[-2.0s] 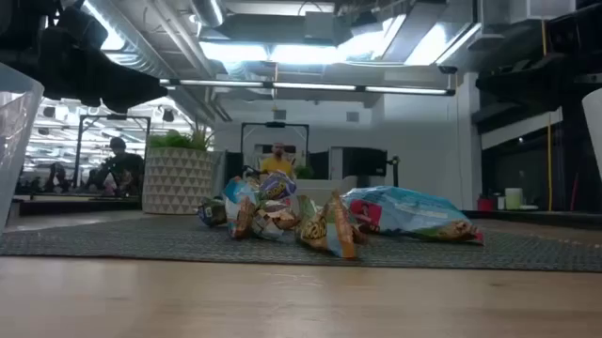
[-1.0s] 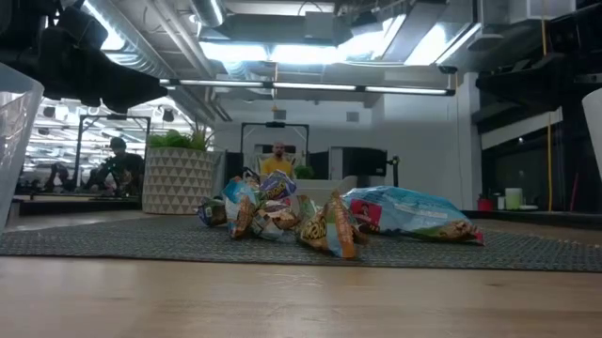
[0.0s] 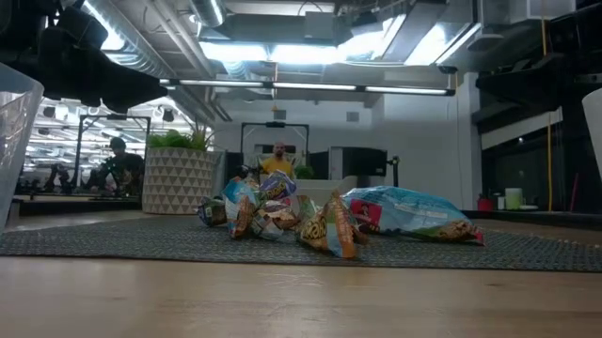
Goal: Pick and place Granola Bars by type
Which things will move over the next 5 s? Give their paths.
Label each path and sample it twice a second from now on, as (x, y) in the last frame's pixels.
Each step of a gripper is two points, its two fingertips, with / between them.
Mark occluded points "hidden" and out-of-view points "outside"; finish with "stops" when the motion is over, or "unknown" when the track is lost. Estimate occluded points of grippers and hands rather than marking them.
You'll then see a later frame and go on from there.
robot's right gripper: (480, 84)/(476, 85) (480, 85)/(476, 84) (472, 49)/(469, 54) (485, 15)/(481, 21) (471, 9)/(465, 23) (430, 41)/(422, 57) (420, 128)/(394, 131) (395, 193)/(366, 186) (390, 222)/(362, 213) (382, 219)/(364, 214) (377, 214)/(375, 214)

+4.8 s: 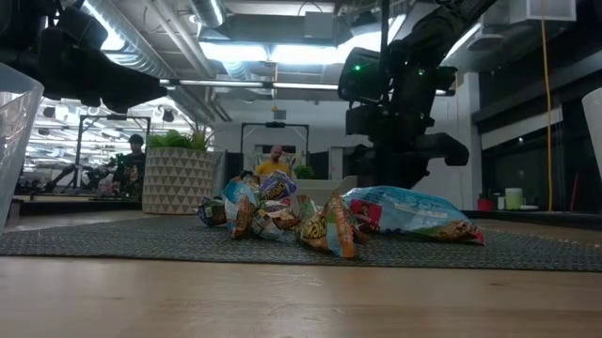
red and silver granola bar: hidden (357, 132) (366, 42) (362, 17) (340, 28) (323, 50) (318, 84) (313, 117) (316, 137) (320, 152) hidden
robot's right gripper: (377, 216)/(372, 215) (369, 168)/(368, 168) (359, 32)/(359, 32) (368, 18)/(368, 19) (334, 28)/(335, 28) (325, 45)/(326, 45) (322, 109)/(323, 110) (313, 121)/(313, 121) (318, 156)/(318, 156) (318, 156)/(319, 156) (312, 134)/(315, 136)

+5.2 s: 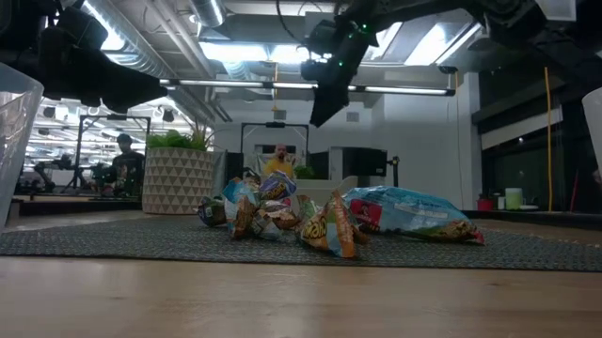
light blue and red granola bar: (410, 215) (410, 215) (410, 215) (410, 215) (410, 215) (410, 215) (410, 215) (410, 215) (407, 212) (405, 210) (383, 146)
orange granola bar: (328, 228) (328, 228) (328, 228) (328, 228) (328, 228) (328, 228) (328, 228) (328, 228) (317, 229) (305, 230) (300, 230)
robot's right gripper: (310, 123)/(315, 126) (322, 109)/(327, 121) (351, 26)/(353, 43) outside outside (449, 50)/(422, 79) (381, 94)/(385, 118) (411, 171)/(420, 189) (427, 237)/(427, 239) (420, 233)/(420, 236) (434, 194)/(434, 197)

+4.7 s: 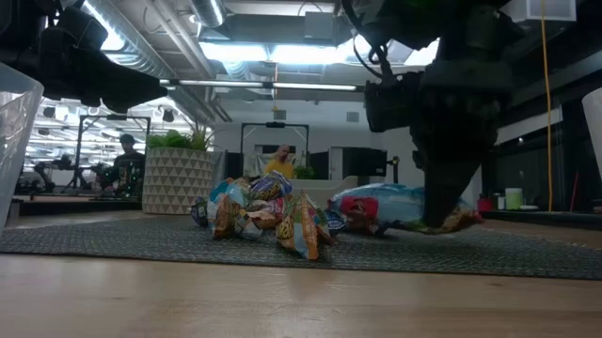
light blue and red granola bar: (404, 208) (369, 104) (349, 14) (353, 10) (338, 38) (329, 77) (320, 119) (316, 146) (317, 151) hidden hidden
robot's right gripper: (427, 227)/(426, 229) (414, 145)/(413, 147) (358, 14)/(359, 18) (360, 19)/(362, 22) (338, 44)/(340, 46) (335, 99)/(336, 100) (321, 143)/(322, 144) (324, 149)/(326, 150) (323, 148)/(325, 150) (315, 136)/(323, 141) (317, 109)/(325, 116)

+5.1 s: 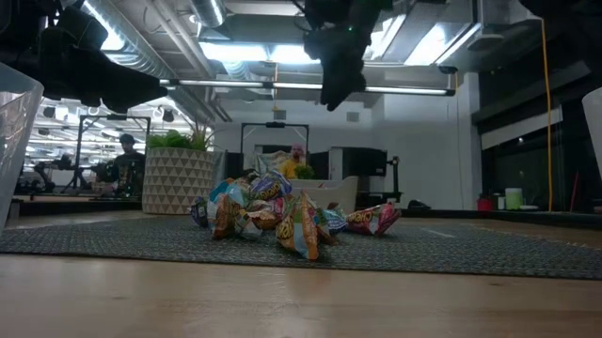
red granola bar: (371, 220) (371, 220) (371, 220) (371, 220) (371, 220) (371, 220) (371, 220) (371, 220) (371, 220) (378, 220) (383, 169)
robot's right gripper: (321, 104)/(328, 111) (339, 57)/(346, 62) (353, 2)/(358, 15) (358, 36)/(366, 47) (348, 101)/(370, 118) (344, 157)/(369, 171) (335, 188)/(364, 202) (342, 219)/(371, 228) (343, 231)/(372, 238) (358, 235)/(373, 238) (374, 209)/(378, 209)

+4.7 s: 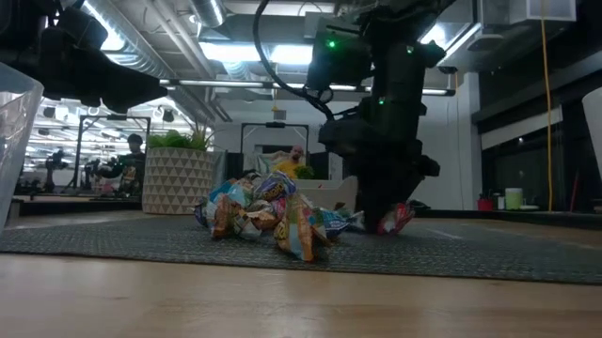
red granola bar: (382, 220) (384, 144) (386, 69) (395, 9) (386, 11) (355, 27) (340, 66) (328, 97) hidden hidden hidden
robot's right gripper: (368, 232)/(377, 233) (375, 190)/(379, 191) (384, 88)/(387, 89) (408, 7)/(410, 8) (389, 24)/(390, 26) (354, 36)/(354, 37) (332, 75)/(333, 76) (328, 110)/(328, 111) (321, 144)/(322, 145) (318, 149)/(319, 150) (316, 139)/(323, 144)

